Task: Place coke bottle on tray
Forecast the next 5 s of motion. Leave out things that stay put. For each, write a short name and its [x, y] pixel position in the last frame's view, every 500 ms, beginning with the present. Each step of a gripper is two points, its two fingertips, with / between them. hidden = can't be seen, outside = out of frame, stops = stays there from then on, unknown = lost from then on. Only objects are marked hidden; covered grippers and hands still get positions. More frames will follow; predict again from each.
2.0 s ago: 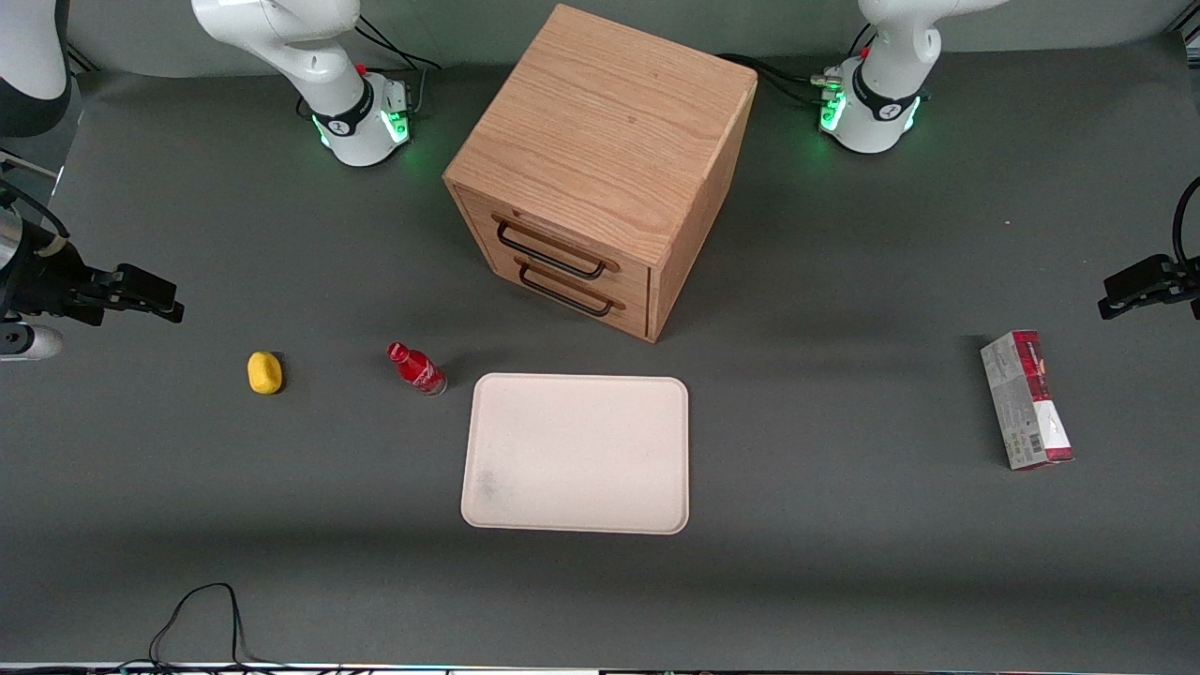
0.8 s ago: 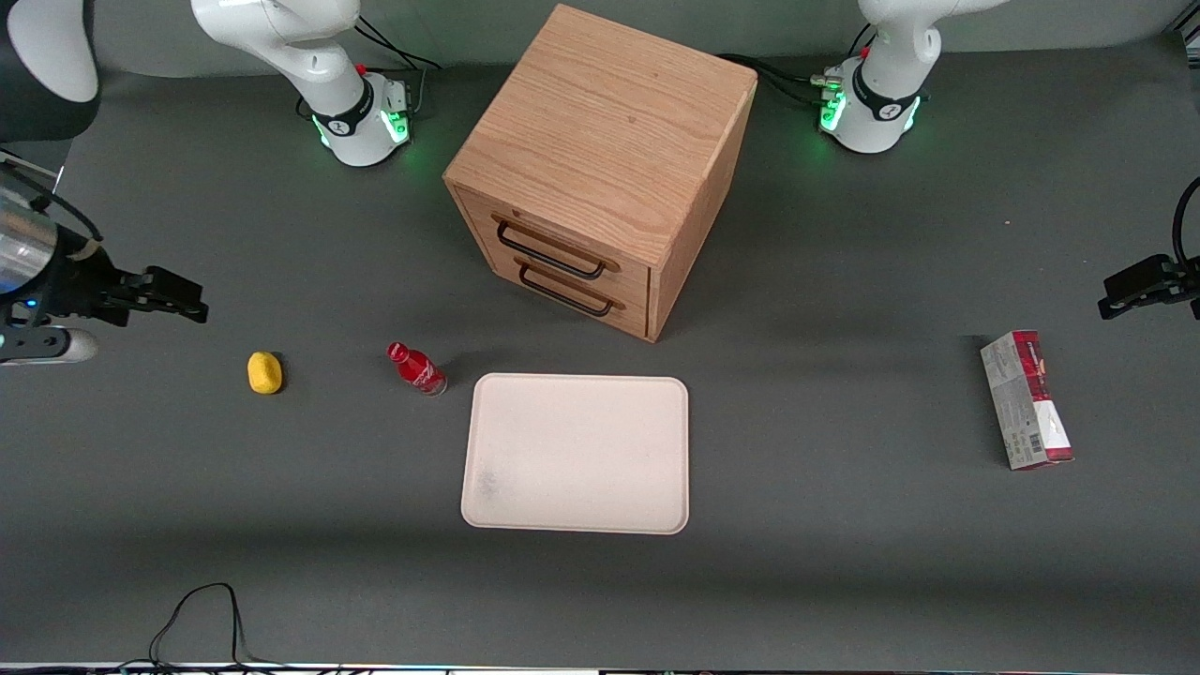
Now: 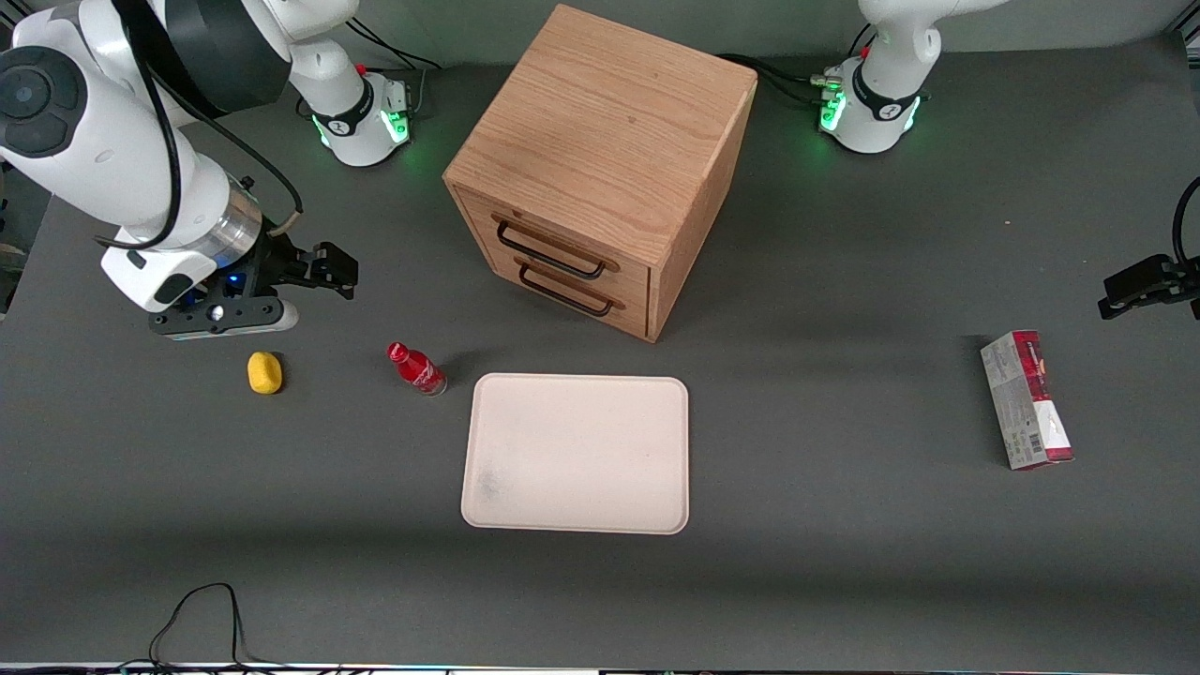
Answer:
red coke bottle: [416, 369] [416, 369] [416, 369] [416, 369] [416, 369] [416, 369] [416, 369] [414, 369] [403, 365] [373, 344] [339, 318]
gripper: [279, 300]/[349, 293] [290, 305]/[357, 299] [303, 311]/[369, 304] [320, 323]/[384, 317] [343, 341]/[402, 335] [367, 357]/[421, 351] [373, 363]/[426, 357] [387, 364]/[417, 361] [389, 362]/[408, 360] [344, 339]/[366, 337] [295, 301]/[320, 299]

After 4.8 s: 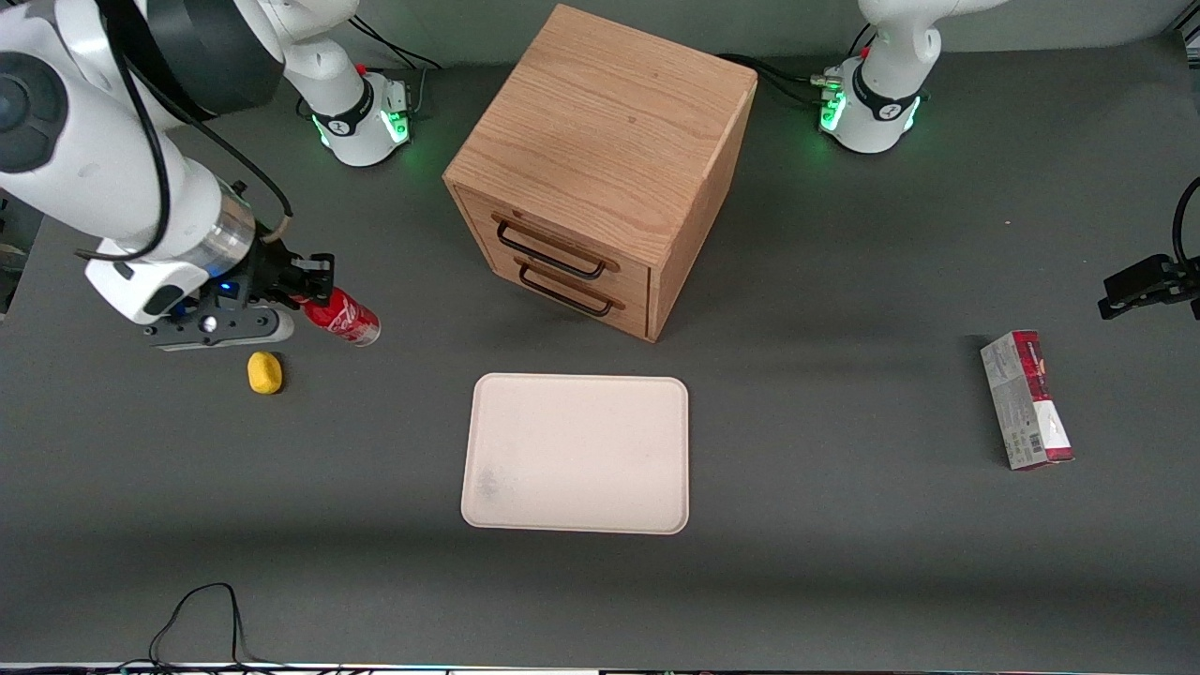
red coke bottle: [339, 315] [343, 330] [401, 393] [445, 425] [457, 442] [475, 460] [485, 469] stops
gripper: [302, 304]/[327, 302] [300, 315]/[326, 312] [366, 383]/[391, 379] [416, 417]/[440, 412] [432, 435]/[454, 430] [459, 462]/[480, 458] [467, 471]/[487, 467] [455, 475]/[500, 466] [440, 469]/[499, 459] [383, 386]/[453, 376] [309, 318]/[384, 312]

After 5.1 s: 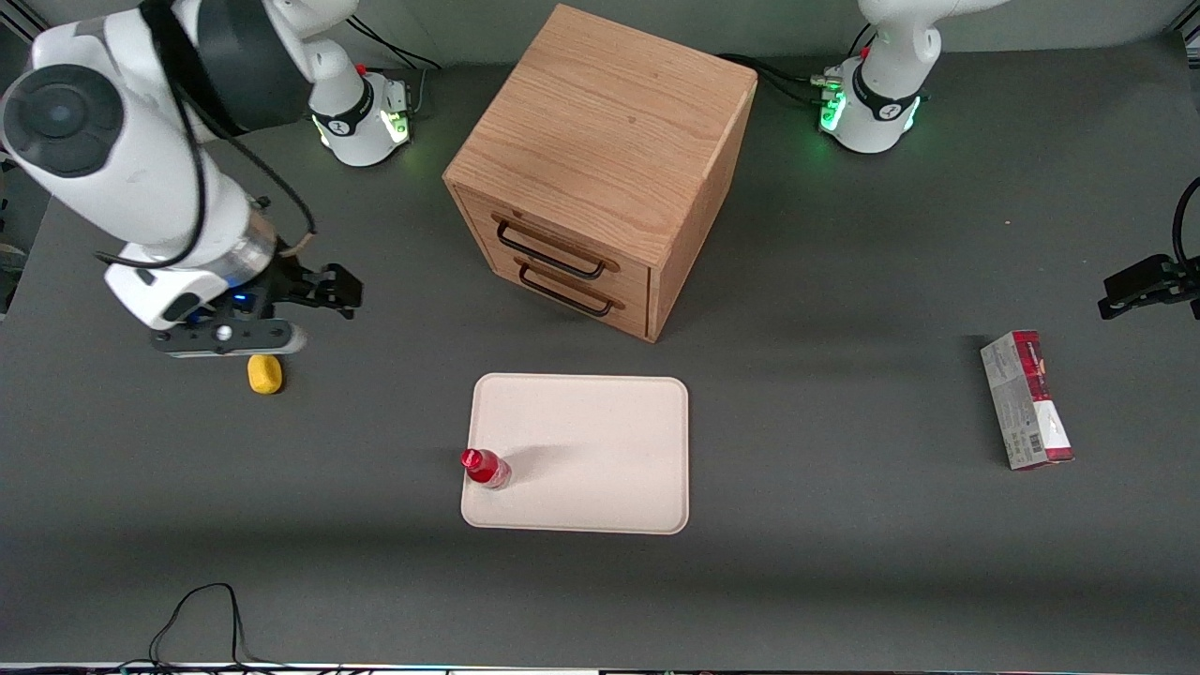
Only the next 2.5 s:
gripper: [279, 315]/[352, 312] [181, 308]/[250, 308] [102, 312]/[174, 313] [94, 311]/[168, 310] [92, 304]/[166, 303] [81, 297]/[156, 297]

